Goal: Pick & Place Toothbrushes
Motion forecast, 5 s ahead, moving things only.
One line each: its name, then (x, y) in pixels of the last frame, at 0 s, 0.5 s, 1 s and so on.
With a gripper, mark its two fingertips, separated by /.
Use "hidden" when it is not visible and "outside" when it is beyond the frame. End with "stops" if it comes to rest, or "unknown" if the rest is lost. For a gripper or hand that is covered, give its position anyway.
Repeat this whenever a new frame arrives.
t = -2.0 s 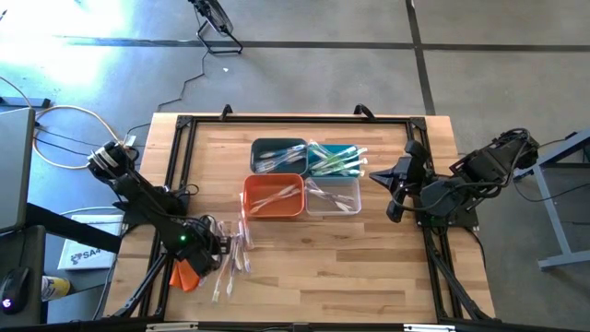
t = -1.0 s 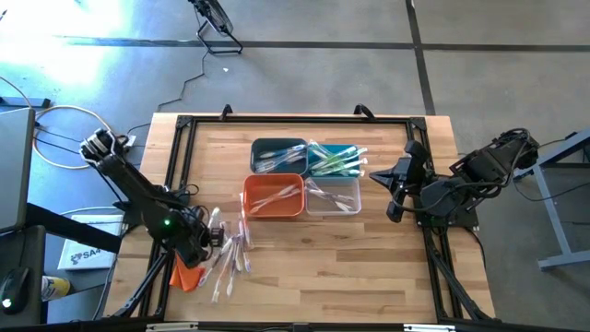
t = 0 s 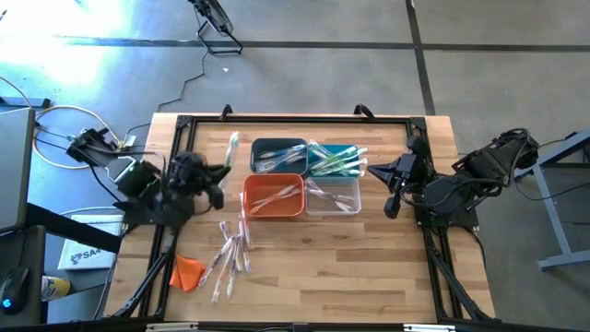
green wrapped toothbrush: (227, 162) (269, 161) (294, 163) (302, 166) (305, 167) (306, 167) (307, 167) (315, 163) (324, 159) (332, 156) (334, 159)
robot's left gripper: (229, 166)/(230, 167) (273, 159)/(274, 160) (299, 164)/(299, 165) (302, 169)/(302, 170) (303, 169)/(303, 170) (303, 164)/(303, 169) (300, 158)/(302, 171) (292, 156)/(295, 169) (278, 155)/(282, 167) (269, 153)/(273, 165) (268, 154)/(272, 166)
robot's right gripper: (368, 168)/(368, 168) (356, 174)/(356, 174) (319, 171)/(321, 165) (295, 176)/(298, 160) (297, 169)/(298, 164) (298, 167)/(298, 165) (298, 166)/(299, 164) (302, 158)/(303, 156) (326, 147)/(326, 146) (327, 149)/(328, 148) (330, 154)/(330, 153)

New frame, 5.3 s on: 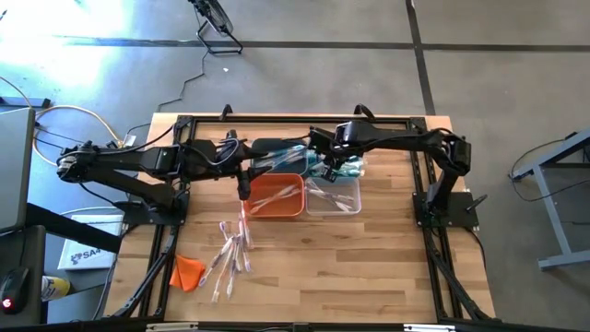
robot's left gripper: (268, 154)/(272, 166) (268, 154)/(272, 166) (267, 155)/(271, 167) (267, 156)/(271, 168) (267, 156)/(271, 168) (267, 156)/(270, 168) (267, 156)/(270, 168) (267, 159)/(271, 171) (268, 161)/(272, 172) (268, 161)/(272, 172) (264, 180)/(267, 189)
robot's right gripper: (332, 159)/(334, 154) (339, 158)/(343, 150) (335, 166)/(335, 161) (321, 168)/(321, 167) (310, 166)/(310, 166) (321, 156)/(321, 156) (335, 156)/(335, 156) (337, 155)/(337, 155) (340, 149)/(340, 149) (359, 149)/(359, 149) (369, 154)/(369, 154)

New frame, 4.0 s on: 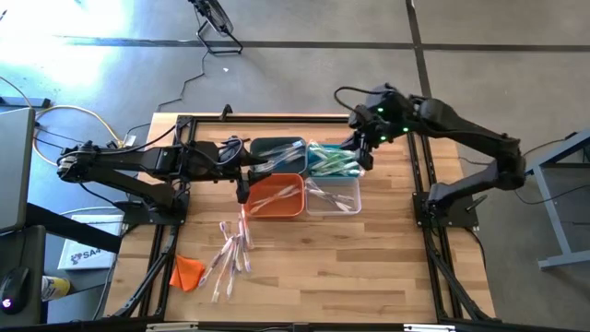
robot's left gripper: (268, 161)/(272, 172) (268, 161)/(272, 172) (264, 180)/(267, 189) (247, 218)/(251, 226) (221, 258)/(228, 264) (206, 267)/(216, 273) stops
robot's right gripper: (340, 149)/(340, 149) (359, 149)/(359, 149) (369, 154)/(369, 154) (354, 166)/(354, 166) (347, 173)/(347, 173) (343, 168)/(343, 168) stops

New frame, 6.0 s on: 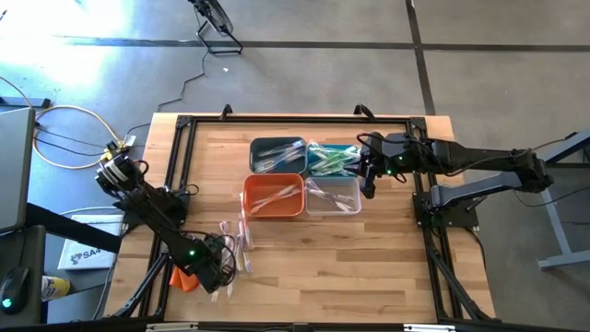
purple wrapped toothbrush: (217, 261) (223, 244) (249, 220) (277, 175) (284, 164) (284, 165) (285, 167) stops
robot's left gripper: (213, 267)/(214, 268) (220, 255)/(221, 255) (245, 234)/(246, 235) (280, 182)/(280, 183) (286, 172)/(286, 173) (287, 171)/(287, 172) (291, 176)/(291, 177) (294, 181)/(294, 181) (295, 181)/(295, 181) (295, 179)/(295, 180) (295, 176)/(295, 181)
robot's right gripper: (343, 167)/(343, 167) (343, 167)/(343, 167) (343, 168)/(343, 168) (335, 164)/(335, 164) (309, 159)/(310, 152) (290, 176)/(290, 166) (287, 175)/(287, 165) (287, 177)/(288, 167) (287, 176)/(288, 171) stops

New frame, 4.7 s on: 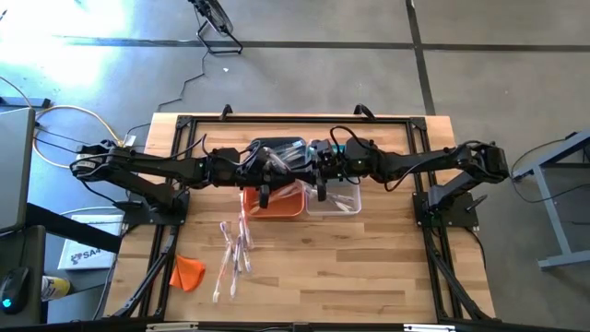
purple wrapped toothbrush: (289, 170) (289, 170) (311, 177) (334, 190) (336, 193) (338, 197) stops
robot's left gripper: (295, 177)/(295, 180) (294, 176)/(295, 181) (281, 176)/(282, 182) (268, 165)/(269, 171) (262, 164)/(263, 170) (262, 166)/(263, 171) (260, 168)/(262, 174) (261, 168)/(262, 174) (259, 174)/(260, 179) (244, 217)/(246, 220) (228, 255)/(233, 256)
robot's right gripper: (287, 173)/(287, 172) (287, 172)/(287, 172) (308, 175)/(309, 175) (334, 199)/(334, 199) (339, 206)/(339, 205) (338, 207)/(339, 198) (325, 196)/(326, 191) (307, 184)/(307, 183) (310, 182)/(310, 182) (322, 166)/(322, 166) (322, 153)/(322, 153)

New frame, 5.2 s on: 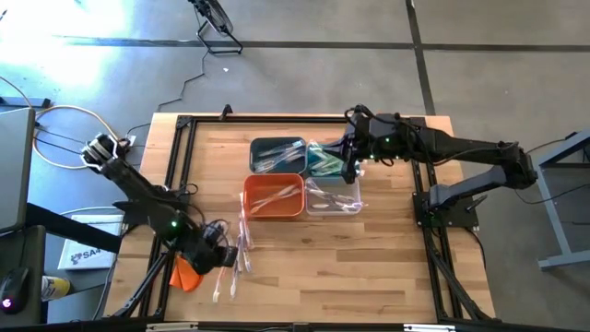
red wrapped toothbrush: (223, 272) (223, 272) (223, 272) (220, 274) (217, 276) (220, 268) (233, 244) (254, 215) (264, 194) (269, 190) (269, 194)
robot's left gripper: (222, 263)/(228, 264) (218, 269)/(224, 270) (220, 268)/(226, 269) (221, 269)/(226, 270) (223, 276)/(224, 276) (226, 266)/(226, 266) (237, 238)/(237, 239) (259, 214)/(260, 214) (268, 187)/(268, 187) (275, 190)/(275, 191) (274, 193)/(275, 194)
robot's right gripper: (323, 150)/(323, 150) (323, 151)/(323, 151) (323, 151)/(323, 151) (323, 151)/(323, 151) (324, 151)/(324, 151) (325, 153)/(325, 153) (324, 158)/(324, 158) (323, 168)/(323, 168) (324, 184)/(324, 184) stops

